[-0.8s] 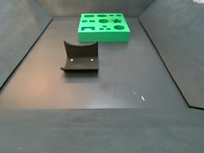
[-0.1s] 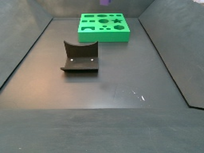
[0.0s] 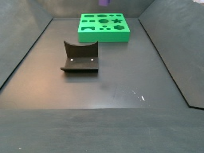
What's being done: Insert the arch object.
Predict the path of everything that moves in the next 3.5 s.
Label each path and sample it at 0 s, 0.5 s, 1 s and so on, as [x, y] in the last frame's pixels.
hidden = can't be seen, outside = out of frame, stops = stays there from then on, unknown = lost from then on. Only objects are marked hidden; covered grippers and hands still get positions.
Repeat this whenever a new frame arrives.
purple arch peg: [104, 3] [97, 5] [90, 7] [83, 9] [82, 11] [84, 12] [86, 14] [88, 15]

